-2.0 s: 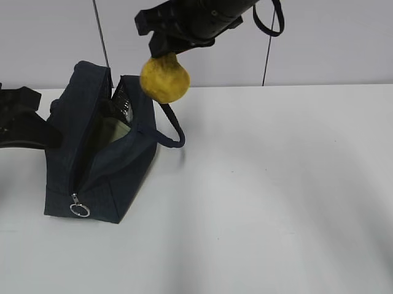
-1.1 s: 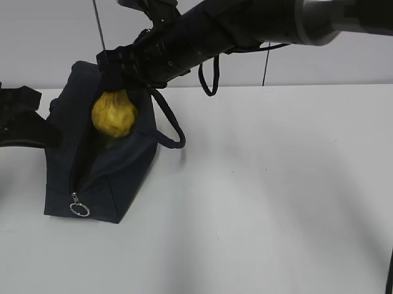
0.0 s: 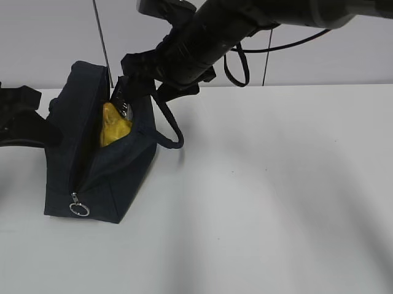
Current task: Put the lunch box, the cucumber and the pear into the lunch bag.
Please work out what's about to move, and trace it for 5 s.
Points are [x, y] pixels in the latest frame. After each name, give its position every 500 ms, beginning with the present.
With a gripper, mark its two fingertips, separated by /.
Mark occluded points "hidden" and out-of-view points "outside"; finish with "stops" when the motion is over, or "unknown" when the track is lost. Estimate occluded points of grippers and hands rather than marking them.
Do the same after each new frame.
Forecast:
yellow pear: [115, 126] [116, 127] [118, 128] [132, 129] [179, 138] [208, 145] [212, 146] stops
dark blue lunch bag: [101, 145] [101, 145] [103, 144] [121, 144] [173, 151] [203, 156] stops
robot's left gripper: [59, 141]/[59, 141] [59, 141]/[59, 141] [59, 140]/[59, 140] [87, 138]/[87, 138] [153, 141]/[154, 141] [173, 162]/[174, 162] [153, 151]/[174, 149] [141, 138]/[162, 139] [146, 145]/[167, 148] [145, 140]/[166, 142] [145, 139]/[166, 141]
robot's right gripper: [129, 97]/[157, 98] [131, 111]/[155, 112] [142, 119]/[144, 119] [169, 103]/[169, 103] [235, 97]/[235, 97] [228, 100]/[229, 99] [216, 104]/[240, 91] [213, 50]/[240, 39] [291, 23]/[321, 9] [321, 119]/[351, 103] [324, 161]/[354, 148]

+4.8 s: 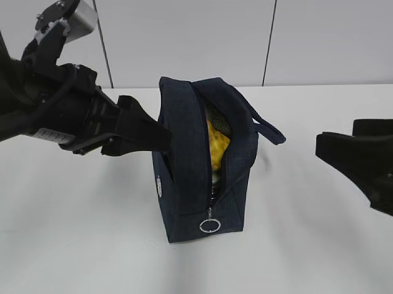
robot's left gripper: [145, 139]/[166, 141] [145, 138]/[166, 140] [168, 157]/[190, 163] [177, 179]/[189, 183] [183, 181]/[183, 181] stops
robot's right gripper: [317, 147]/[348, 133] [315, 187]/[344, 175] [294, 208]/[319, 195] [264, 235]/[281, 216] [228, 257]/[239, 238] [218, 237]/[228, 220] [218, 236]/[228, 219] [210, 235]/[220, 219] [199, 240]/[208, 224] [196, 236]/[204, 224] [200, 230]/[200, 230]

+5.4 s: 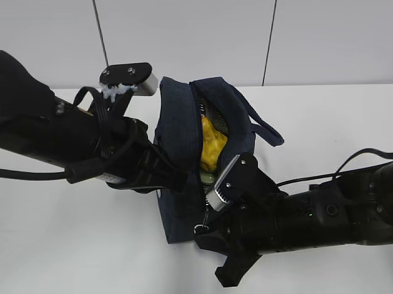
dark blue lunch bag: [204, 158] [204, 158] [204, 158] [202, 159] [200, 160] [198, 161] [196, 165] [194, 167] stops
robot's left gripper: [182, 181]/[183, 181] [182, 181]/[183, 181] [182, 181]/[183, 181] [183, 183]/[183, 183] [180, 186]/[180, 186] [176, 196]/[176, 196] [161, 206]/[162, 206] [159, 209]/[159, 209] [158, 210]/[158, 210] stops
robot's right gripper: [199, 238]/[199, 238] [209, 227]/[209, 227] [210, 194]/[210, 194] [205, 153]/[205, 153] [202, 124]/[202, 124] [191, 113]/[191, 113] [192, 109]/[192, 109] [194, 92]/[194, 92] [185, 72]/[185, 72] [199, 64]/[199, 64] [195, 64]/[195, 64]

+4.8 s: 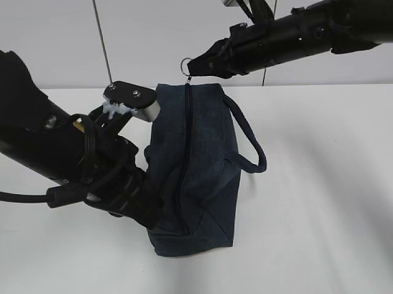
dark blue lunch bag: [194, 168] [194, 168] [194, 168] [194, 167] [190, 164] stops
robot's left gripper: [157, 213]/[157, 213] [157, 213]/[157, 213] [155, 217]/[156, 217] [144, 198]/[163, 208] [130, 128]/[153, 123] [150, 70]/[173, 62] [163, 89]/[178, 85] [166, 93]/[173, 91] [169, 90]/[170, 90] [175, 87]/[175, 86] [181, 85]/[182, 85]
robot's right gripper: [194, 65]/[194, 65] [201, 62]/[201, 62] [194, 64]/[194, 64] [195, 63]/[195, 63] [196, 63]/[196, 63] [195, 64]/[195, 64] [195, 64]/[195, 64] [195, 64]/[195, 64] [196, 69]/[196, 69] [204, 75]/[204, 75] [205, 92]/[205, 92]

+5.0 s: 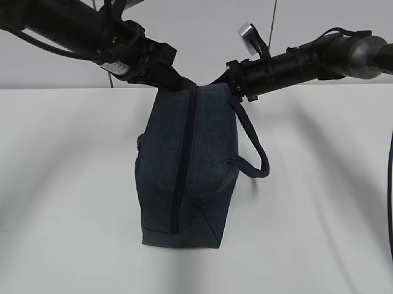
dark blue lunch bag: [188, 164] [186, 163] [184, 161] [182, 160] stops
robot's left gripper: [181, 85]/[182, 85] [186, 79]/[186, 79] [186, 72]/[186, 71] [188, 75]/[190, 74] [171, 71]/[192, 68] [147, 54]/[170, 51] [146, 54]/[168, 49] [148, 61]/[169, 56] [147, 59]/[169, 55] [119, 82]/[141, 86] [120, 84]/[138, 88]
robot's right gripper: [205, 92]/[205, 92] [217, 93]/[217, 93] [216, 99]/[216, 99] [214, 76]/[220, 82] [213, 53]/[221, 62] [215, 10]/[223, 20] outside outside outside outside outside

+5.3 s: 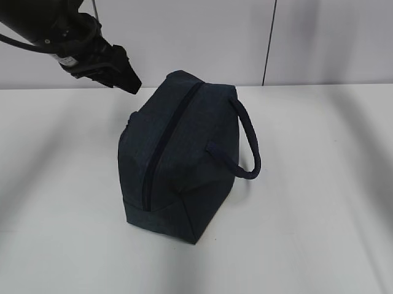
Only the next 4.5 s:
robot's right gripper: outside outside outside outside outside outside outside [273, 3]/outside [324, 71]/[347, 64] outside

